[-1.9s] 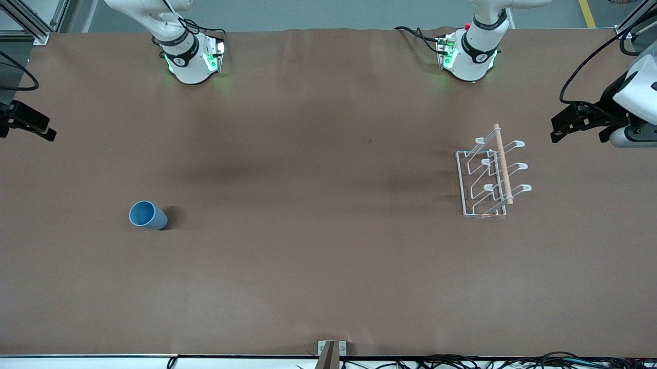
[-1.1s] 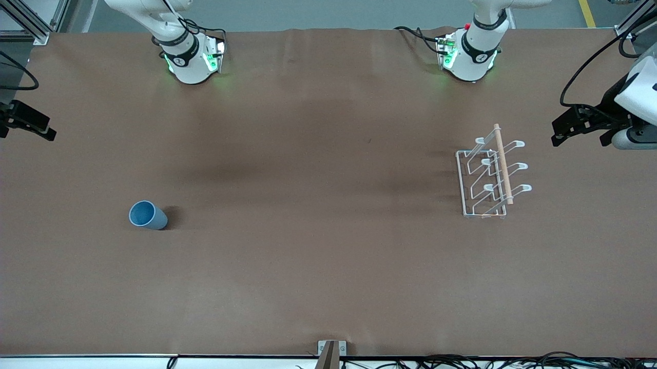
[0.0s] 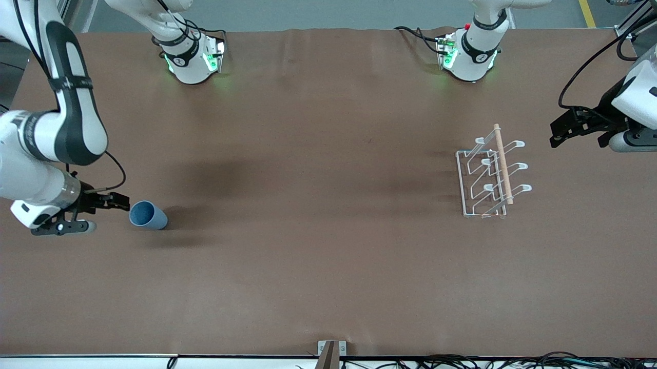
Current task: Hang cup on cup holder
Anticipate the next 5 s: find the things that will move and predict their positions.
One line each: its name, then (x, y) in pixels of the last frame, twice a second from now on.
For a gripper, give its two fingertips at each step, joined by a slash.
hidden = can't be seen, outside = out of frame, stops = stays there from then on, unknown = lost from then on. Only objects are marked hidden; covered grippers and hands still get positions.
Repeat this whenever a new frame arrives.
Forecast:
blue cup: (149, 215) (149, 215) (149, 215) (155, 210) (169, 198) (237, 166) (304, 133) (338, 120) (347, 117) hidden hidden
robot's left gripper: (554, 144)/(598, 144) (554, 144)/(598, 144) (550, 146)/(594, 145) (549, 146)/(592, 146) (547, 146)/(591, 146) (547, 146)/(590, 146) (544, 142)/(589, 149) (454, 117)/(490, 140) (373, 97)/(393, 129) (343, 95)/(357, 127) (342, 102)/(351, 129)
robot's right gripper: (93, 209)/(125, 207) (113, 219)/(142, 216) (125, 219)/(146, 217) (138, 220)/(139, 220) (148, 203)/(149, 203) (224, 170)/(225, 170) (300, 133)/(301, 133) (338, 120)/(338, 119) (346, 115)/(347, 115) stops

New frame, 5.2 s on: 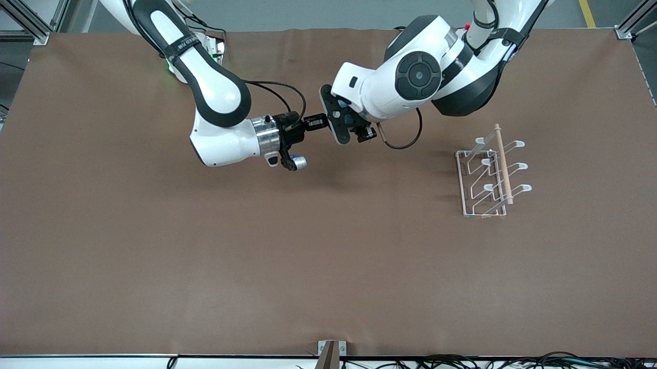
blue cup: hidden (389, 121) (441, 135) (480, 159) (506, 181) (501, 181) (498, 184) hidden (477, 197) stops
robot's left gripper: (342, 102)/(352, 128) (365, 109)/(375, 135) (435, 121)/(444, 147) (487, 151)/(490, 178) (510, 171)/(509, 197) (507, 170)/(506, 195) (502, 175)/(504, 200) (508, 169)/(529, 194) (515, 165)/(557, 172) (540, 143)/(584, 144) (558, 124)/(603, 124)
robot's right gripper: (346, 114)/(347, 114) (316, 129)/(328, 128) (216, 174)/(238, 174) (97, 202)/(132, 206) (17, 177)/(58, 183) outside/(38, 147) (4, 140)/(48, 145) (4, 138)/(48, 144) stops

